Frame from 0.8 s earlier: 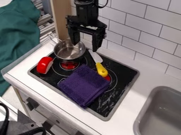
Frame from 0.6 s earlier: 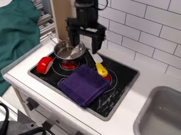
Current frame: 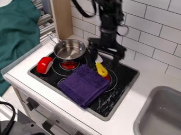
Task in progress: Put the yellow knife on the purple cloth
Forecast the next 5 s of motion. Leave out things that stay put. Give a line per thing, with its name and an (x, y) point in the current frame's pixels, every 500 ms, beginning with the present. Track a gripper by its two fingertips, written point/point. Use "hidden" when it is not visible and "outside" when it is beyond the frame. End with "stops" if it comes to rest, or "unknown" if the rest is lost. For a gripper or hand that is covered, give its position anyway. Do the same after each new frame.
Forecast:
yellow-handled toy knife: (98, 64) (98, 64) (98, 64) (100, 65) (101, 65) (101, 64) (102, 64) (104, 65) stops
black robot gripper: (94, 60)/(114, 68) (97, 64)/(117, 71) (96, 59)/(113, 67) (97, 63)/(116, 69) (93, 65)/(111, 70) (91, 66)/(108, 70) (96, 64)/(109, 68) (103, 63)/(110, 65) (101, 60)/(110, 64) (89, 59)/(108, 67) (87, 63)/(107, 71)

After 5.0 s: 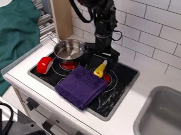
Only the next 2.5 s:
yellow-handled toy knife: (105, 65) (104, 64) (104, 64) (97, 67) (85, 72) (76, 76)
black robot gripper: (87, 63)/(107, 71) (89, 66)/(105, 72) (91, 69)/(103, 73) (85, 71)/(96, 76) (73, 74)/(84, 79) (63, 77)/(74, 81)

